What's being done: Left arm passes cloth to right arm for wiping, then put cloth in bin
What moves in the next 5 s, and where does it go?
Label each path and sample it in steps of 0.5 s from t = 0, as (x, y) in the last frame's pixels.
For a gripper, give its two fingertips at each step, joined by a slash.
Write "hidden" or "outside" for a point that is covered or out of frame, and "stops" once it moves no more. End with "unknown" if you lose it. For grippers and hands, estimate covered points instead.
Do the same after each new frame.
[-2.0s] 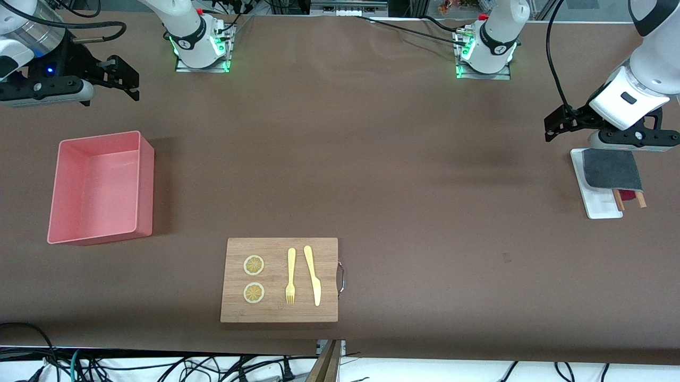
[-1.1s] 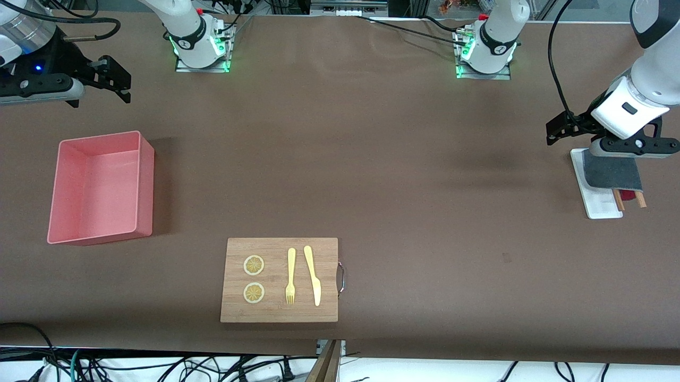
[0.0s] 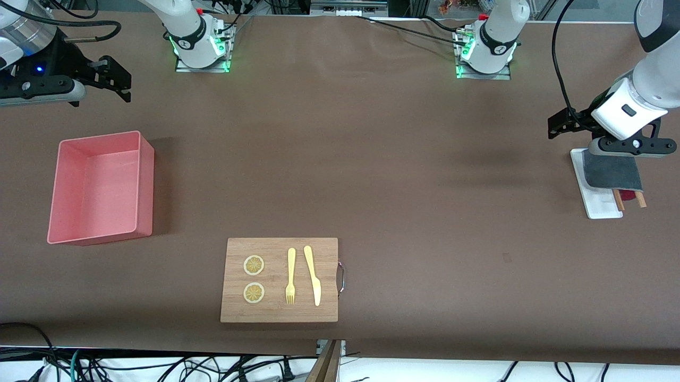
grey and red cloth: (613, 172) (613, 172) (611, 170) (608, 168) (607, 167) (607, 167) (607, 167) (607, 167) (608, 169) (605, 176) (558, 178)
robot's left gripper: (551, 135)/(591, 137) (547, 137)/(586, 145) (580, 159)/(615, 177) (610, 170)/(631, 197) (609, 166)/(624, 192) (613, 166)/(627, 193) (613, 169)/(624, 192) (618, 177)/(622, 185) (624, 177)/(624, 178) (632, 167)/(632, 167) (580, 161)/(581, 162)
robot's right gripper: (79, 103)/(127, 99) (80, 103)/(127, 99) (82, 104)/(128, 100) (79, 105)/(122, 99) (82, 106)/(124, 100) (82, 106)/(125, 100) (82, 106)/(125, 100) (82, 106)/(125, 100) (81, 106)/(123, 100) (80, 106)/(122, 98) (65, 109)/(107, 98)

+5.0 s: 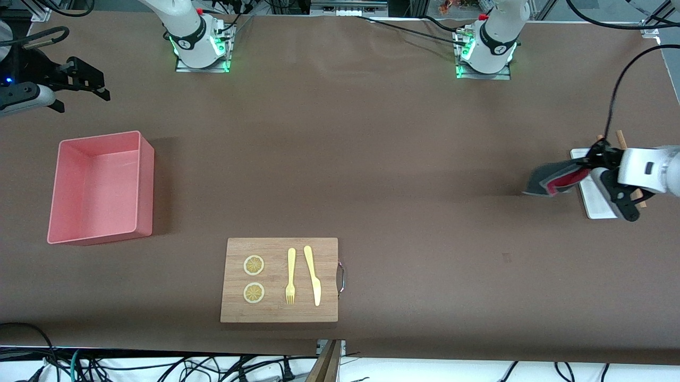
grey and red cloth: (558, 178) (479, 192) (417, 201) (362, 199) (335, 195) (333, 196) (332, 194) (331, 190) (330, 194) (320, 198) (295, 199)
robot's left gripper: (579, 161)/(579, 162) (493, 169)/(493, 169) (422, 178)/(423, 179) (357, 177)/(358, 178) (334, 170)/(334, 171) (333, 171)/(333, 172) (328, 166)/(328, 167) (328, 165)/(329, 166) (328, 165)/(328, 166) (328, 163)/(331, 172) (353, 170)/(367, 200)
robot's right gripper: (65, 109)/(107, 98) (93, 113)/(128, 89) (175, 142)/(190, 106) (247, 197)/(248, 163) (307, 210)/(305, 175) (317, 210)/(315, 177) (332, 202)/(330, 171) (344, 199)/(343, 171) (336, 197)/(336, 193) (326, 203)/(326, 201) (296, 206)/(296, 205)

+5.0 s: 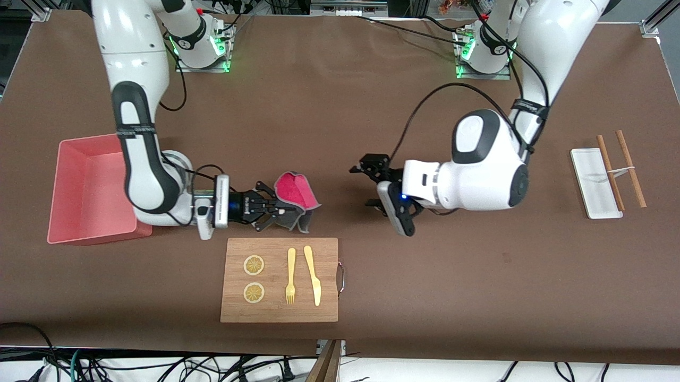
grey and red cloth: (294, 199) (250, 184) (219, 160) (214, 179) (214, 190) (211, 189) (235, 192) (284, 193) (303, 194) (272, 200) (224, 204)
robot's left gripper: (354, 171)/(368, 200) (406, 184)/(422, 214) (462, 173)/(481, 203) (503, 165)/(529, 195) (528, 143)/(568, 158) (557, 138)/(599, 144) (543, 134)/(584, 141) (538, 129)/(579, 136) stops
robot's right gripper: (295, 206)/(295, 205) (247, 194)/(247, 192) (211, 174)/(212, 173) (198, 166)/(199, 165) (201, 176)/(202, 175) (204, 184)/(205, 184) (240, 188)/(241, 188) (291, 189)/(292, 189) (311, 187)/(312, 188) (267, 198)/(269, 198) (209, 202)/(210, 202)

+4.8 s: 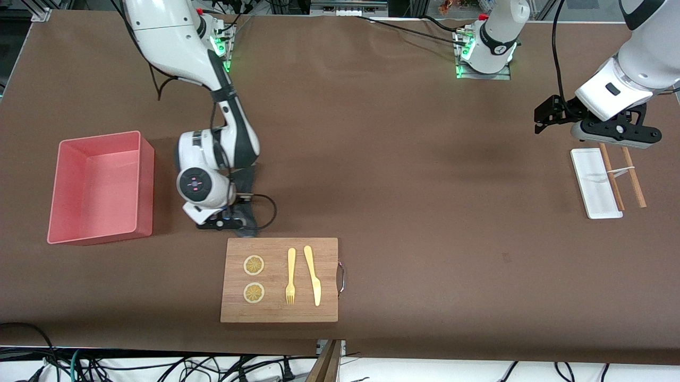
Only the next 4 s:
grey and red cloth: (243, 202) (198, 207) (152, 198) (104, 181) (100, 181) (114, 188) (123, 193) stops
robot's right gripper: (233, 201)/(234, 201) (181, 202)/(182, 202) (153, 190)/(154, 190) (92, 179)/(93, 178) (95, 169)/(96, 168) (83, 190)/(104, 184) (89, 179)/(128, 173) (96, 148)/(138, 143) (87, 127)/(130, 122)

